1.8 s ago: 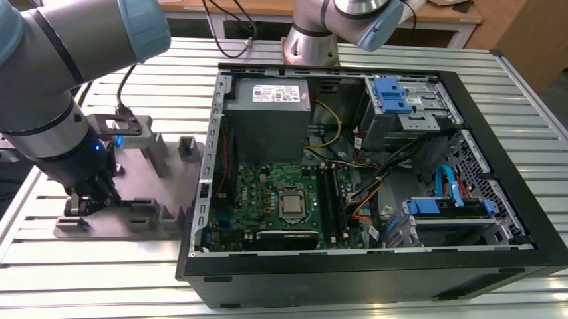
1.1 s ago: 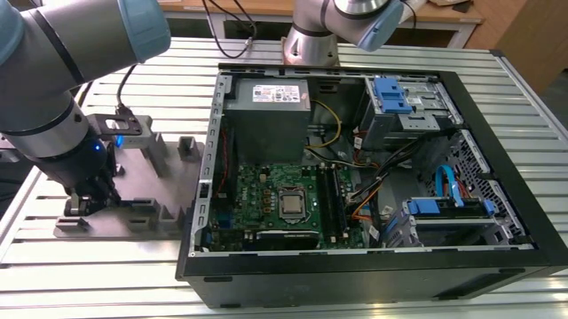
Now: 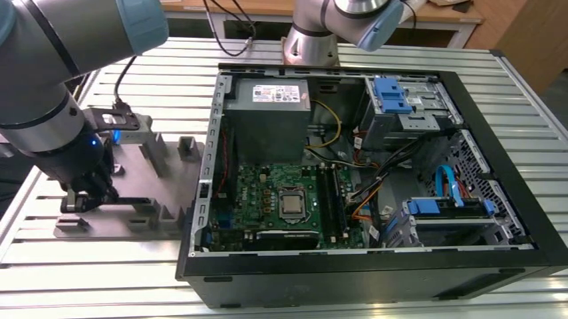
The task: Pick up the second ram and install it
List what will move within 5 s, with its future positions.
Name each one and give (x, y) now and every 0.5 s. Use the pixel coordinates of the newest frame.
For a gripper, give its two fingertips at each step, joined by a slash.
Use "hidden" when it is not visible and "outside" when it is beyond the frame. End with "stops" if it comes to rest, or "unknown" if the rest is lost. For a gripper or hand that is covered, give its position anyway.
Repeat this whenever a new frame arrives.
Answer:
RAM stick: (107, 201) (105, 197) (102, 192) (97, 185) (92, 177) (88, 171) (82, 162) (75, 152) (68, 143) (61, 134) (54, 125)
gripper: (110, 200)/(110, 201) (107, 195)/(107, 196) (106, 190)/(105, 192) (102, 183)/(101, 185) (97, 176)/(97, 177) (92, 168)/(91, 170) (84, 159)/(84, 161) (77, 149)/(76, 150) (68, 138)/(67, 139) (59, 126)/(58, 127) (54, 119)/(53, 121)

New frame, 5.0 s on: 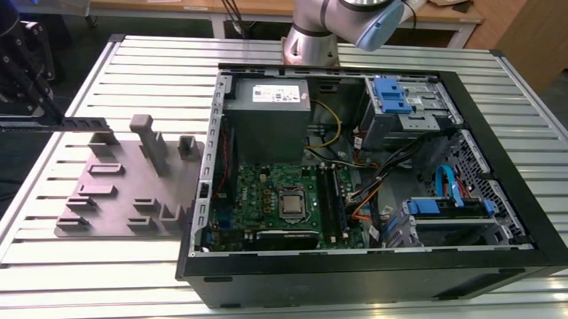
RAM stick: (54, 125) (62, 125) (70, 124) (78, 124) (93, 124) (108, 125) (123, 125) (138, 125) (153, 125) (168, 125) (183, 125)
gripper: (54, 119)/(53, 121) (54, 119)/(53, 121) (68, 119)/(67, 121) (85, 119)/(84, 121) (99, 119)/(98, 121) (114, 120)/(113, 122) (129, 120)/(128, 122) (144, 120)/(143, 122) (160, 120)/(160, 122) (175, 121)/(175, 122) (189, 121)/(189, 123)

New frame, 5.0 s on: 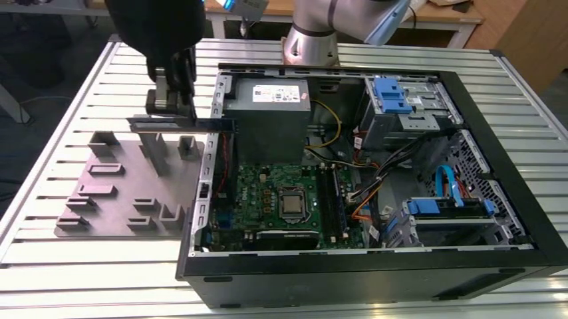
RAM stick: (183, 125) (197, 125) (210, 126) (221, 126) (236, 126) (246, 126) (253, 126) (264, 127) (273, 130) (280, 135) (286, 139)
gripper: (189, 121)/(189, 123) (203, 121)/(202, 123) (214, 121)/(214, 123) (227, 121)/(226, 123) (236, 121)/(236, 123) (248, 122)/(248, 123) (258, 122)/(258, 123) (270, 123)/(270, 125) (279, 127)/(279, 129) (286, 131)/(286, 133) (292, 136)/(292, 138)

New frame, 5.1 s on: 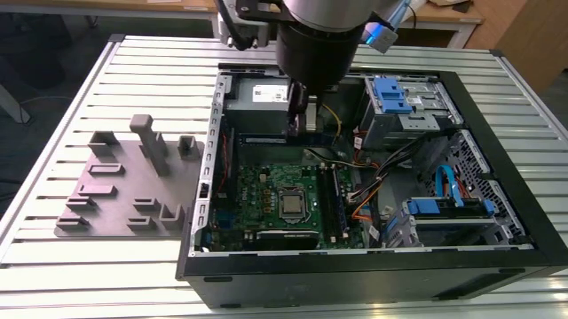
RAM stick: (288, 140) (292, 144) (297, 151) (302, 158) (302, 167) (307, 173) (312, 176) (311, 181) stops
gripper: (293, 137)/(293, 139) (298, 141)/(298, 143) (303, 146)/(304, 148) (308, 152)/(308, 154) (309, 164)/(309, 166) (314, 171)/(314, 173) (317, 174)/(317, 176) (316, 178)/(317, 180) stops

